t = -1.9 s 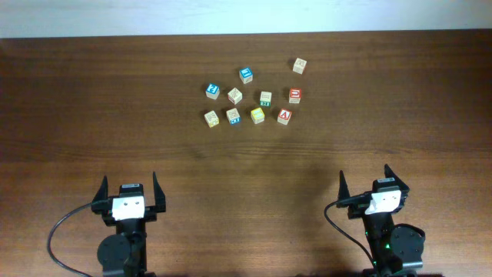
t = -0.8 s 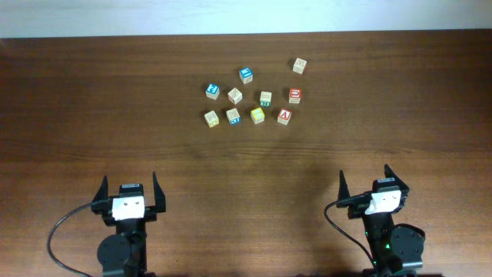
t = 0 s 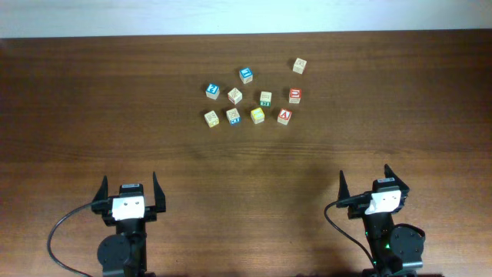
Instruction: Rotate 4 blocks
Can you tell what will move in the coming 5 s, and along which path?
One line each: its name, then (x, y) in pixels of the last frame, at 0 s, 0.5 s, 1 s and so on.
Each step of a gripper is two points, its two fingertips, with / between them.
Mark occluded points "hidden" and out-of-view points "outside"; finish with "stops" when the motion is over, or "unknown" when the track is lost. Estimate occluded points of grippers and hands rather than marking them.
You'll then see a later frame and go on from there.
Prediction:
robot's left gripper: (108, 177)/(152, 174) (108, 177)/(152, 174) (108, 177)/(152, 174) (108, 177)/(152, 174) (108, 177)/(152, 174) (108, 177)/(152, 174) (108, 177)/(152, 174) (103, 170)/(149, 166) (103, 140)/(151, 144) (147, 108)/(184, 118) (132, 112)/(170, 110)
robot's right gripper: (343, 171)/(384, 165) (343, 171)/(384, 165) (343, 171)/(384, 165) (343, 171)/(384, 165) (343, 171)/(384, 165) (343, 171)/(384, 165) (343, 171)/(384, 165) (342, 171)/(383, 165) (343, 158)/(386, 146) (293, 115)/(317, 105) (278, 92)/(300, 98)

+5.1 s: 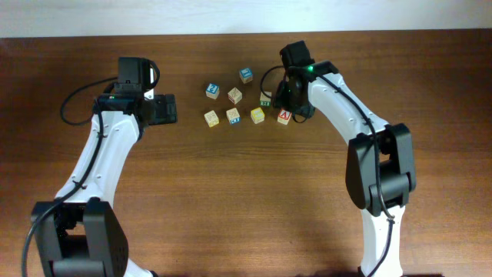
red A block: (284, 117) (289, 125) (295, 158) stops
red U block: hidden hidden hidden (295, 95) (294, 107) (279, 142) (276, 152) (276, 152) (276, 153) (277, 157) (277, 158)
yellow-topped block: (258, 115) (258, 115) (258, 115) (258, 115) (258, 115) (258, 115) (258, 115) (259, 118) (262, 132) (261, 155) (260, 154)
robot's right gripper: (279, 103)/(298, 108) (286, 122)/(294, 123) (289, 154)/(301, 153) (282, 87)/(302, 87) (287, 92)/(296, 93) (268, 144)/(278, 144) (255, 104)/(273, 102) (251, 114)/(264, 109) (265, 139)/(275, 138) (254, 158)/(265, 155) (259, 124)/(275, 121)

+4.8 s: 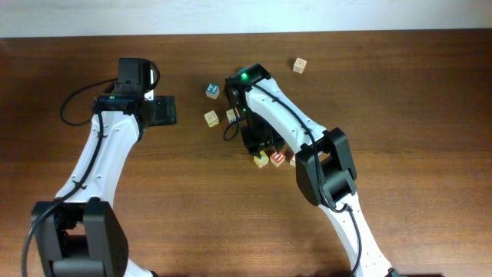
yellow-topped block: (261, 159) (260, 147) (260, 147) (266, 145) (270, 144) (270, 144) (266, 146) (251, 152) (243, 155) stops
green-lettered block: hidden (265, 99) (258, 123) (254, 138) (251, 148) (251, 148) (251, 148) (239, 149) (232, 150) stops
robot's left gripper: (130, 114)/(168, 111) (130, 114)/(168, 111) (130, 114)/(168, 111) (130, 114)/(168, 111) (116, 92)/(160, 88) (121, 93)/(163, 89) (121, 93)/(163, 89) (121, 99)/(163, 95) (122, 90)/(163, 87) stops
robot's right gripper: (261, 158)/(277, 153) (255, 94)/(270, 94) (252, 124)/(261, 124) (245, 151)/(260, 148) (299, 70)/(325, 70) (291, 123)/(293, 123) (273, 141)/(273, 141) (251, 154)/(252, 154) (233, 135)/(236, 134) (230, 143)/(233, 142) (294, 148)/(297, 148)

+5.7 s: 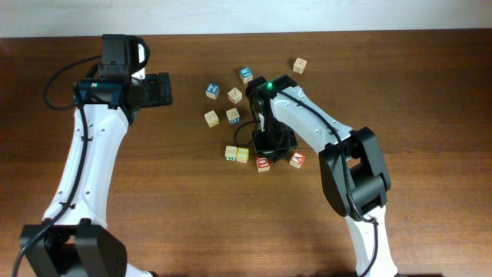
red A block: (297, 159) (297, 159) (297, 159) (297, 159) (297, 159) (297, 159) (297, 159) (297, 159) (277, 157) (253, 155) (251, 154)
red U block: (263, 164) (260, 164) (258, 165) (256, 160) (255, 156) (251, 156) (244, 154) (243, 154) stops
yellow-topped block: (243, 155) (243, 155) (243, 155) (243, 155) (243, 155) (239, 155) (233, 154) stops
green-lettered block: (231, 153) (231, 153) (231, 153) (231, 153) (231, 153) (227, 153) (221, 154) stops
robot's right gripper: (271, 162)/(273, 162) (267, 167)/(272, 167) (259, 173)/(263, 173) (256, 166)/(260, 165) (269, 150)/(272, 150) (261, 158)/(263, 158) (252, 154)/(259, 154) (316, 155)/(323, 156) (291, 162)/(295, 162) (261, 159)/(266, 159) (260, 153)/(265, 154)

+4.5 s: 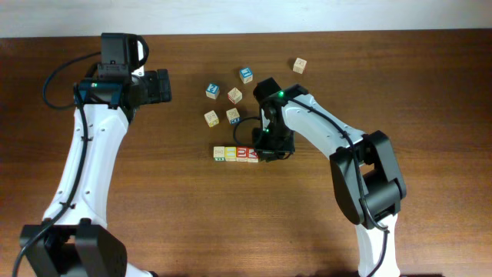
robot's left gripper: (121, 88)/(162, 84) (121, 88)/(162, 84) (156, 114)/(166, 111) (183, 131)/(183, 131) (183, 133)/(183, 133) (203, 149)/(203, 149) (209, 150)/(209, 150) (209, 150)/(209, 150) (212, 150)/(212, 150) stops
robot's right gripper: (261, 159)/(266, 159) (260, 153)/(265, 154) (274, 104)/(278, 105) (292, 113)/(293, 113) (290, 142)/(290, 142) (275, 148)/(275, 148) (273, 147)/(273, 147) (265, 147)/(266, 148) (261, 150)/(262, 150) (258, 155)/(258, 155) (259, 157)/(259, 157)

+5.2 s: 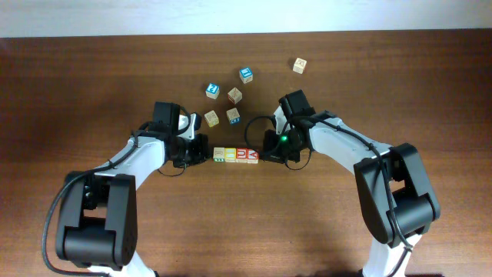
red A block: (253, 156) (252, 157) (252, 157) (252, 157) (251, 155) (249, 152) (242, 146) (232, 145) (231, 157) (238, 169) (238, 169)
red U block: (241, 155) (241, 156) (241, 156) (241, 156) (239, 155) (237, 153) (231, 148) (224, 147) (223, 145) (226, 142) (226, 142)
yellow-topped block: (231, 155) (230, 155) (230, 155) (229, 155) (228, 155) (226, 153) (221, 151) (217, 150) (212, 142) (210, 132) (209, 132)
green-lettered block: (219, 155) (219, 155) (219, 155) (218, 154) (217, 154) (215, 154) (212, 153) (210, 152) (209, 146) (207, 139) (207, 139)
robot's left gripper: (213, 154)/(213, 154) (213, 154)/(213, 154) (213, 153)/(213, 153) (212, 153)/(212, 153) (211, 153)/(211, 153) (211, 153)/(211, 153) (207, 154)/(207, 154) (205, 156)/(205, 156) (216, 157)/(216, 157) (172, 114)/(173, 114) (138, 114)/(178, 109)
robot's right gripper: (261, 157)/(261, 157) (260, 159)/(260, 160) (260, 160)/(260, 160) (260, 160)/(260, 160) (257, 157)/(258, 157) (256, 154)/(256, 154) (246, 147)/(246, 147) (237, 144)/(237, 144) (225, 150)/(225, 150) (242, 128)/(253, 126) (207, 130)/(230, 125)

